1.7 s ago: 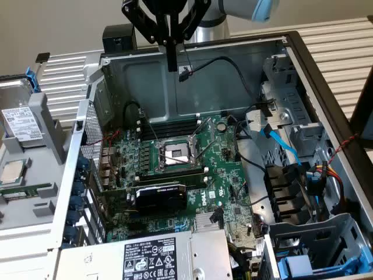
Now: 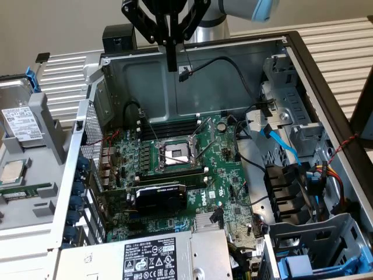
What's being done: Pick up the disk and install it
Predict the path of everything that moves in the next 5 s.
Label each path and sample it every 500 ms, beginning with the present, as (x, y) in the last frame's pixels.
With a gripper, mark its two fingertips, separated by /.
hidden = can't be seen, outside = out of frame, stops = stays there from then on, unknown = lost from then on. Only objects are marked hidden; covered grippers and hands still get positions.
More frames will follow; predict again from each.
black robot gripper: (171, 71)/(175, 71) (166, 65)/(170, 65) (161, 59)/(165, 59) (156, 54)/(160, 53) (150, 48)/(154, 48) (138, 47)/(142, 46) (124, 48)/(128, 47) (110, 49)/(114, 48) (97, 50)/(101, 49) (83, 51)/(87, 50) (70, 52)/(74, 52)

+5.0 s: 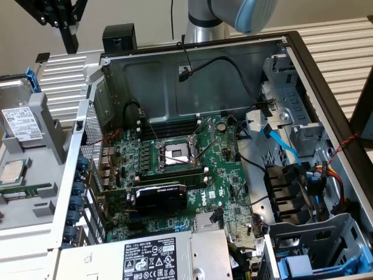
black robot gripper: (70, 52)/(74, 52) (57, 54)/(61, 54) (43, 56)/(47, 55) (30, 57)/(34, 56) (17, 57)/(21, 56) (10, 55)/(14, 54) (6, 52)/(10, 52) (2, 50)/(5, 49) (0, 48)/(2, 47) (0, 48)/(2, 47) outside

